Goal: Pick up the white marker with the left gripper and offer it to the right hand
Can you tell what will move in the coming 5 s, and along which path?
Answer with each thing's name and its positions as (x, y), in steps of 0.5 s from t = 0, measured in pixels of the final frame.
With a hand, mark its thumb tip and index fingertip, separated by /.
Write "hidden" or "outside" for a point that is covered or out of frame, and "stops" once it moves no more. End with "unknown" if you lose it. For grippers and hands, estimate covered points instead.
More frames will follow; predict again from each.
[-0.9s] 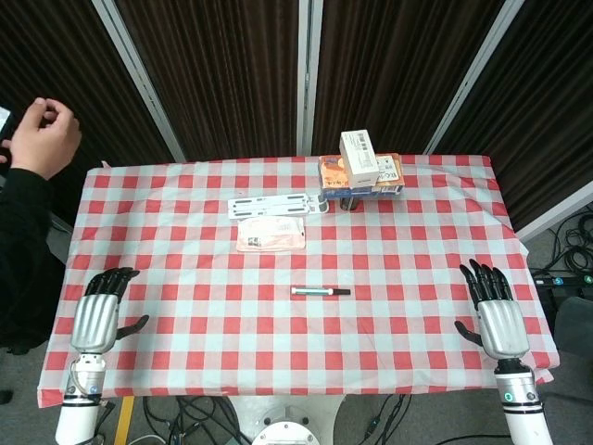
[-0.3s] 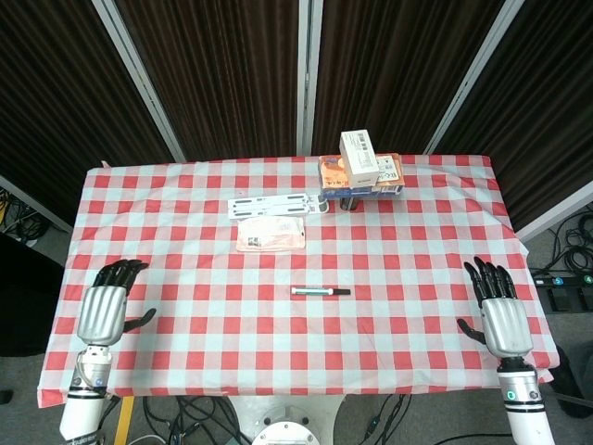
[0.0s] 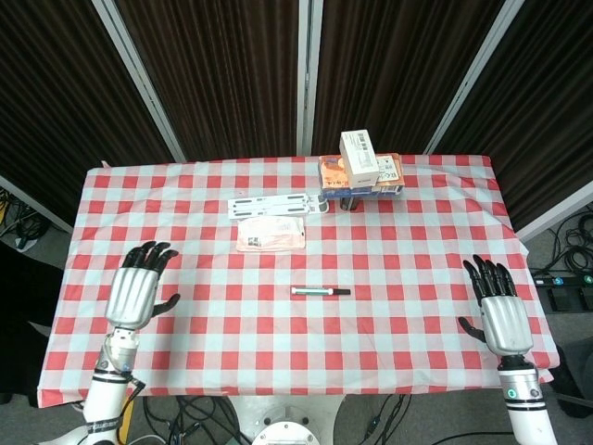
white and teal marker: (317, 291) (317, 291) (317, 291) (317, 291) (317, 291) (317, 291) (317, 291) (317, 291) (318, 287) (328, 283) (331, 278)
black marker cap: (342, 292) (342, 292) (342, 292) (342, 292) (342, 292) (342, 292) (342, 292) (341, 290) (342, 282) (353, 276) (355, 273)
left robot hand: (179, 295)/(178, 252) (237, 291)/(240, 257) (274, 293)/(280, 268) (288, 297)/(296, 271) (299, 298)/(307, 274) (302, 297)/(309, 278) (301, 296)/(306, 284) (300, 296)/(304, 286) (302, 294)/(305, 285) (311, 292)/(313, 280) (312, 288)/(315, 276)
right robot hand: (460, 317)/(463, 261) (461, 319)/(465, 262) (462, 320)/(467, 263) (460, 314)/(464, 257) (460, 311)/(462, 254) (459, 312)/(462, 254) (458, 312)/(461, 255) (459, 312)/(462, 255) (454, 311)/(456, 255) (432, 302)/(426, 252) (396, 286)/(384, 259)

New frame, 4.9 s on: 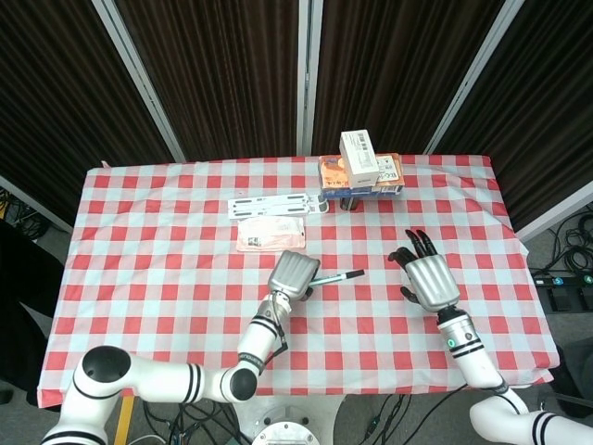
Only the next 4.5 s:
white and teal marker: (331, 279) (333, 275) (331, 272) (329, 271) (328, 271) (318, 269) (304, 268) (287, 275) (284, 278) (284, 280)
black marker cap: (355, 273) (358, 270) (356, 267) (354, 266) (355, 265) (364, 263) (375, 263) (379, 273) (380, 280) (380, 278)
left robot hand: (312, 288)/(315, 277) (313, 285)/(317, 273) (312, 282)/(315, 269) (310, 280)/(313, 269) (309, 280)/(311, 269) (299, 278)/(301, 267) (285, 277)/(287, 266) (268, 282)/(272, 267) (249, 278)/(260, 248) (205, 254)/(208, 214)
right robot hand: (402, 288)/(389, 260) (372, 277)/(361, 256) (360, 275)/(351, 260) (354, 274)/(348, 264) (352, 270)/(349, 263) (361, 267)/(360, 261) (372, 268)/(371, 261) (377, 277)/(373, 267) (389, 289)/(378, 258) (423, 288)/(416, 243)

